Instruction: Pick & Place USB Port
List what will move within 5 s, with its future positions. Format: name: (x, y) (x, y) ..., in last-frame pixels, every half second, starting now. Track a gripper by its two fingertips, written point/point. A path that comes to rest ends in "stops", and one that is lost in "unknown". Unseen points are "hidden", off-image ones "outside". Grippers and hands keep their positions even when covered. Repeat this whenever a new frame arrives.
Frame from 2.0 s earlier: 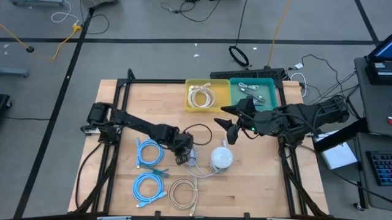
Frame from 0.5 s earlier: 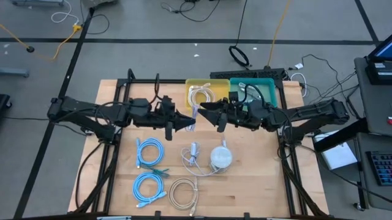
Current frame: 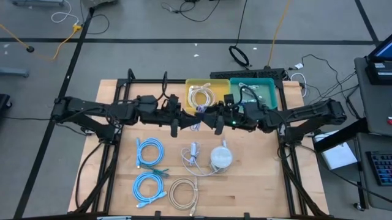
lavender bundled USB cable: (197, 119) (218, 110) (252, 94) (253, 97) hidden hidden (253, 96) stops
teal bundled USB cable: (155, 170) (155, 170) (155, 170) (155, 170) (155, 170) (155, 170) (155, 170) (155, 170) (155, 170) (166, 157) (188, 136)
robot's left gripper: (201, 121)/(201, 121) (191, 132)/(191, 135) (183, 137)/(183, 141) (182, 140)/(183, 144) (182, 139)/(182, 142) (181, 137)/(182, 141) (157, 159)/(157, 164) (156, 172)/(155, 178) (159, 169)/(158, 176) (161, 170)/(162, 171) (192, 126)/(192, 126)
robot's right gripper: (195, 113)/(196, 109) (215, 93)/(216, 92) (253, 73)/(253, 73) (249, 92)/(249, 92) (255, 96)/(255, 94) (253, 87)/(256, 81) (232, 99)/(237, 93) (230, 125)/(234, 118) (229, 145)/(231, 137) (230, 147)/(230, 139) (230, 144)/(230, 135)

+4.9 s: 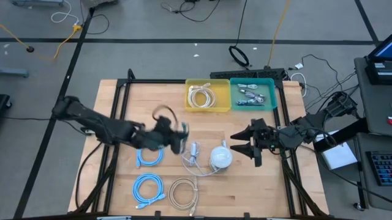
teal bundled USB cable: (184, 137) (203, 130) (206, 134) (209, 139) (211, 140) (221, 127) (257, 99) hidden hidden hidden hidden
robot's left gripper: (187, 135)/(188, 135) (204, 127)/(204, 127) (209, 133)/(209, 133) (211, 136)/(211, 137) (213, 138)/(213, 138) (196, 144)/(196, 149) (173, 133)/(174, 138) (168, 138)/(169, 143) stops
robot's right gripper: (230, 147)/(230, 138) (224, 142)/(224, 133) (213, 147)/(213, 139) (211, 145)/(211, 137) (210, 142)/(210, 141) (216, 130)/(216, 130) (252, 98)/(253, 98) (254, 98)/(254, 97) (249, 95)/(249, 94) (254, 92)/(256, 86) (234, 90)/(240, 84)

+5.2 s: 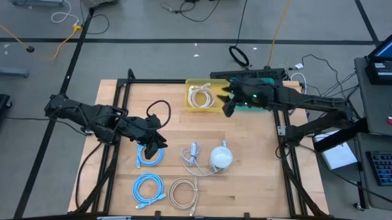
beige coiled cable: (184, 194) (184, 194) (184, 194) (184, 194) (184, 194) (186, 186) (189, 156) (193, 103) (200, 90) (204, 91) (204, 91)
robot's left gripper: (167, 142)/(168, 147) (160, 158)/(162, 162) (173, 185)/(175, 190) (176, 186)/(179, 191) (176, 180)/(179, 185) (175, 182)/(176, 183) (170, 158)/(170, 158) (180, 99)/(180, 100) (191, 86)/(191, 86) (199, 86)/(199, 87) (196, 84)/(196, 84)
robot's right gripper: (218, 95)/(222, 89) (211, 119)/(213, 112) (224, 150)/(223, 141) (233, 160)/(232, 151) (237, 165)/(236, 155) (243, 172)/(241, 161) (243, 171)/(241, 160) (238, 158)/(239, 148) (229, 128)/(233, 121) (223, 122)/(228, 115) (219, 124)/(224, 117)

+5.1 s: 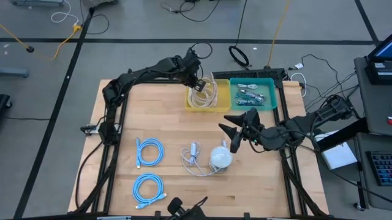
robot's left gripper: (196, 83)/(196, 84) (198, 91)/(198, 92) (196, 89)/(197, 90) (195, 90)/(195, 90) (195, 90)/(195, 90) (194, 83)/(197, 84) (199, 108)/(200, 108) (178, 143)/(178, 143) (152, 134)/(152, 134) (145, 133)/(147, 141) (147, 138)/(149, 146)
robot's right gripper: (219, 123)/(224, 117) (219, 123)/(223, 116) (219, 123)/(223, 116) (219, 123)/(223, 116) (218, 122)/(223, 115) (218, 121)/(223, 115) (218, 122)/(223, 115) (218, 121)/(223, 114) (217, 122)/(221, 115) (214, 117)/(219, 111) (211, 119)/(215, 113)

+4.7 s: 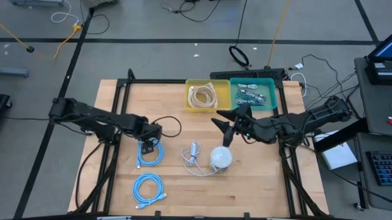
blue coiled cable: (149, 152) (152, 153) (179, 117) (203, 95) (211, 93) (206, 93) (208, 95) (209, 98) stops
robot's left gripper: (147, 134)/(149, 143) (148, 141)/(149, 144) (174, 116)/(175, 116) (195, 88)/(195, 88) (198, 91)/(199, 91) (195, 88)/(196, 88) (199, 88)/(200, 89) (197, 86)/(201, 87) (220, 99)/(220, 99) (210, 109)/(210, 109) (211, 111)/(211, 111)
robot's right gripper: (211, 119)/(216, 112) (211, 119)/(215, 113) (211, 119)/(215, 113) (211, 121)/(215, 114) (212, 127)/(216, 120) stops

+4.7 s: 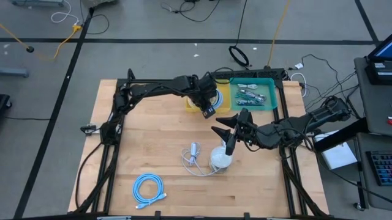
robot's left gripper: (209, 108)/(209, 108) (211, 111)/(211, 111) (211, 108)/(211, 108) (208, 100)/(208, 100) (213, 109)/(213, 109) (206, 114)/(206, 114) (204, 103)/(204, 103) (202, 105)/(202, 105) (188, 120)/(188, 120) (163, 156)/(163, 156) (145, 176)/(145, 177)
robot's right gripper: (212, 126)/(216, 119) (212, 126)/(216, 119) (212, 126)/(216, 119) (212, 126)/(216, 119) (212, 126)/(216, 119) (212, 126)/(216, 119) (212, 126)/(216, 119) (212, 126)/(216, 119) (212, 127)/(216, 119) (211, 141)/(212, 133) (217, 161)/(217, 152)

